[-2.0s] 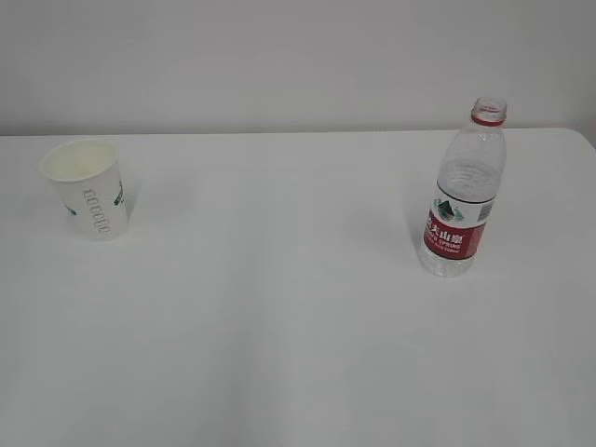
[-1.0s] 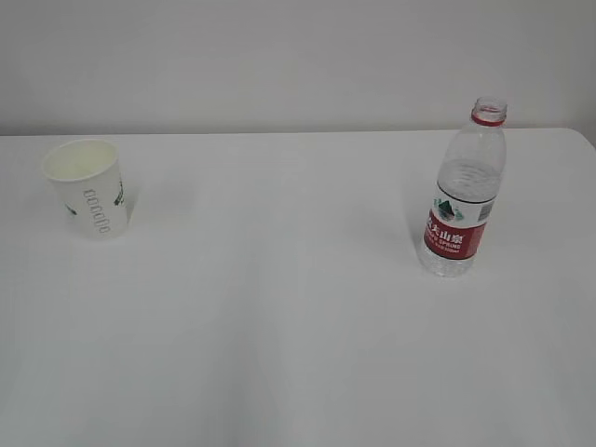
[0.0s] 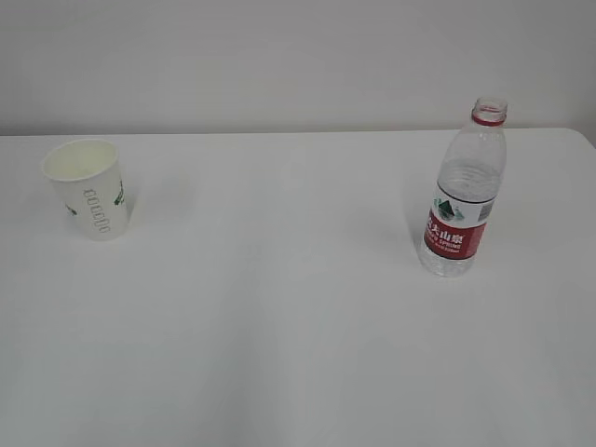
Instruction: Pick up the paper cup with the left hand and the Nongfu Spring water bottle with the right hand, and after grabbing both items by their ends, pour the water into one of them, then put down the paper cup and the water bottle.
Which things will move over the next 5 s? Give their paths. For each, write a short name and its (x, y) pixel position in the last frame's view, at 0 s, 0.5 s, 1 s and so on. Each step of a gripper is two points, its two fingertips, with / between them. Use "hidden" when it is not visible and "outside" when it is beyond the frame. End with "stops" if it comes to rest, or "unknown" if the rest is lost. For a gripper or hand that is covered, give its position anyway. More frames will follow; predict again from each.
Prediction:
robot's right gripper: outside outside outside outside outside outside outside outside (565, 78)/outside (560, 110)/outside (555, 168)/outside

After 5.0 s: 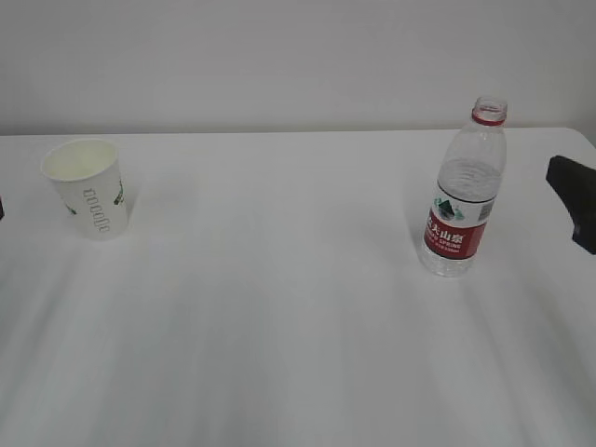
robot's left gripper: outside outside outside outside/(22, 297) outside/(25, 291) (0, 303)/(52, 312) (6, 272)/(58, 280) (8, 266)/(60, 274) (8, 265)/(60, 274) (9, 257)/(62, 266) (9, 257)/(62, 267)
robot's right gripper: (555, 168)/outside (552, 228)/outside (534, 268)/(593, 251) (531, 280)/(589, 263) (519, 312)/(573, 295) (516, 299)/(571, 282) (511, 273)/(566, 256) (483, 275)/(533, 259) (466, 262)/(513, 246) (463, 258)/(509, 245) (450, 255)/(501, 243)

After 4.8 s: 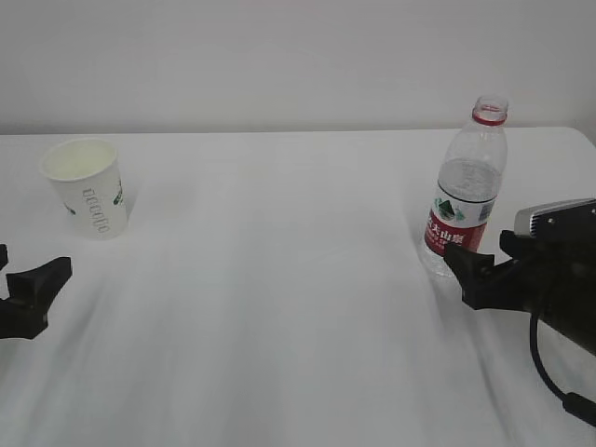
clear water bottle with red label: (464, 192) (464, 192) (464, 192) (465, 192) (466, 191) (463, 192) (461, 183) (463, 167) (463, 154) stops
robot's left gripper: (9, 257)/(62, 266) (9, 257)/(62, 267) (9, 257)/(62, 267) (9, 257)/(62, 267) (8, 256)/(61, 267) (7, 256)/(60, 267) (7, 256)/(60, 267) (7, 252)/(60, 262) (9, 230)/(62, 239) (23, 239)/(81, 248) (43, 236)/(99, 244)
robot's right gripper: (452, 254)/(502, 242) (447, 245)/(498, 233) (440, 227)/(489, 216) (429, 221)/(476, 210) (427, 216)/(469, 205) (423, 218)/(461, 207) (420, 212)/(457, 197) (421, 198)/(458, 181) (424, 182)/(462, 163) stops

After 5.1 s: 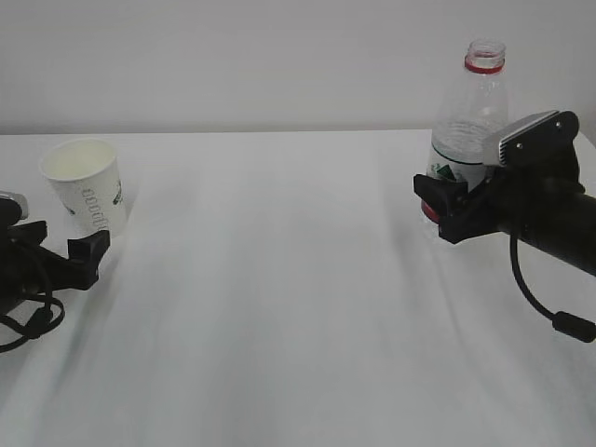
white paper cup: (89, 189) (89, 189) (91, 187) (91, 186) (92, 185) (94, 184) (101, 182) (119, 177) (147, 180) (188, 199) (232, 224)
clear water bottle with red label: (462, 152) (462, 152) (462, 152) (458, 156) (458, 156) (457, 156) (457, 156) (457, 157) (453, 160) (445, 167) (436, 175)
robot's left gripper: (47, 232)/(103, 239) (60, 217)/(113, 222) (68, 214)/(119, 218) (68, 209)/(119, 211) (75, 197)/(125, 200) (78, 189)/(125, 191) (90, 188)/(133, 193) (103, 173)/(145, 181) (150, 181)/(184, 196) (182, 194)/(208, 214) (239, 222)/(260, 251)
robot's right gripper: (420, 183)/(458, 163) (421, 183)/(458, 163) (420, 184)/(458, 163) (417, 187)/(454, 165) (417, 188)/(453, 166) (416, 188)/(453, 166) (416, 188)/(453, 166) (416, 188)/(452, 166) (413, 191)/(449, 168) (405, 199)/(438, 175) (397, 210)/(428, 183)

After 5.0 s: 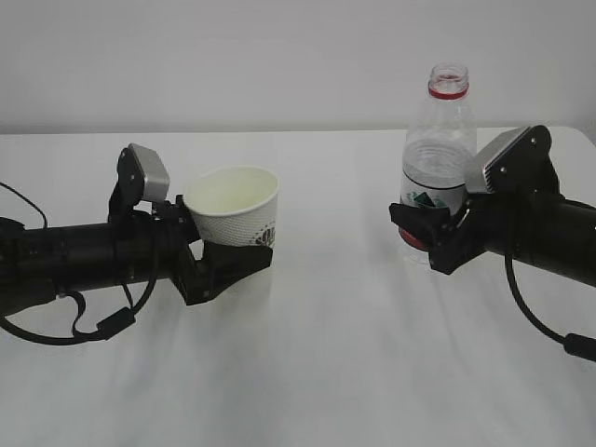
white paper cup: (236, 226) (271, 243) (294, 258) (299, 264) (305, 271) (310, 276) stops
clear water bottle with red label: (436, 176) (431, 182) (423, 190) (408, 165) (395, 156) (385, 148) (386, 142) (390, 136) (392, 131) stops
robot's left gripper: (242, 224)/(264, 253) (277, 241)/(297, 277) (305, 253)/(323, 296) (308, 258)/(325, 303) (317, 265)/(333, 313) (319, 269)/(334, 318) (319, 270)/(334, 320) stops
robot's right gripper: (397, 210)/(427, 183) (392, 217)/(422, 188) (385, 228)/(412, 195) (375, 207)/(399, 170) (355, 201)/(375, 157) (362, 190)/(382, 144) (369, 174)/(389, 126) (374, 164)/(393, 115) (372, 151)/(392, 100) (376, 147)/(394, 95) (381, 143)/(397, 92)

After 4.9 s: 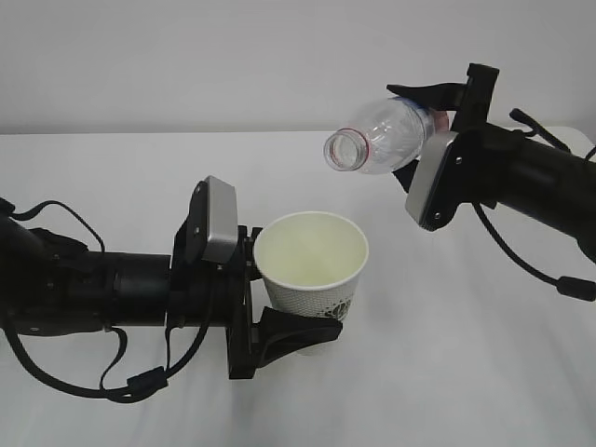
robot's right gripper: (380, 144)/(396, 93) (383, 137)/(398, 86) (386, 132)/(398, 82) (387, 128)/(399, 78) stops

